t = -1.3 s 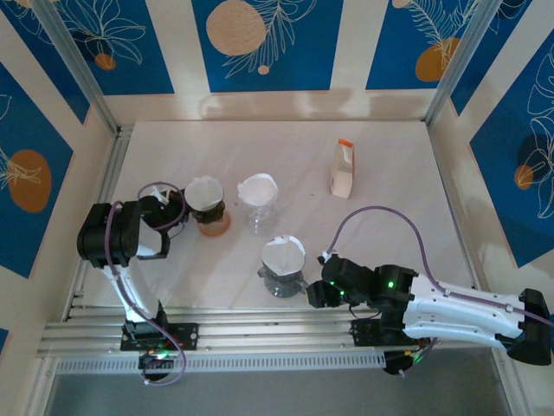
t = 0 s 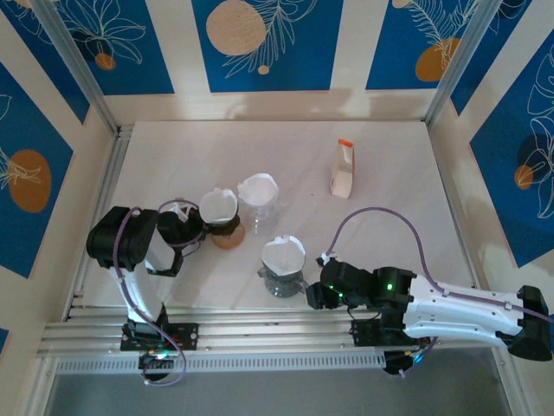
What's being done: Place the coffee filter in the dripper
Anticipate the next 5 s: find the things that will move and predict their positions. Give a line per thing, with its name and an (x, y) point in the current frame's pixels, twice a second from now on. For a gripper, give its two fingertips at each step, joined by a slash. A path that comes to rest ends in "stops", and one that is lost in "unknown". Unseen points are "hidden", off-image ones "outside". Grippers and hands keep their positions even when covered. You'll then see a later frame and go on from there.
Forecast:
grey mug with dripper and filter: (283, 267) (278, 263) (270, 258) (261, 254) stops
robot's left gripper: (216, 210)/(216, 210) (215, 208)/(215, 208) (215, 209)/(215, 209) (208, 213)/(208, 213) (183, 198)/(183, 197) (134, 196)/(158, 176) (138, 206)/(169, 198) (143, 199)/(175, 195) (147, 203)/(178, 199) stops
robot's right gripper: (309, 294)/(323, 290) (304, 294)/(310, 291) (294, 281)/(300, 280) (289, 272)/(295, 270) (303, 262)/(312, 260) (311, 249)/(337, 245) (325, 236)/(359, 236) (342, 232)/(376, 238) stops

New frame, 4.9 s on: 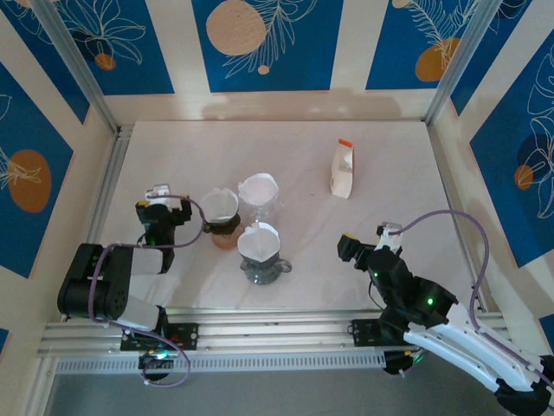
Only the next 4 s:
robot's right gripper: (347, 235)/(378, 239) (341, 228)/(372, 232) (357, 204)/(390, 210) (347, 204)/(379, 206) (355, 198)/(387, 201) (350, 200)/(380, 200) (355, 192)/(384, 193) stops

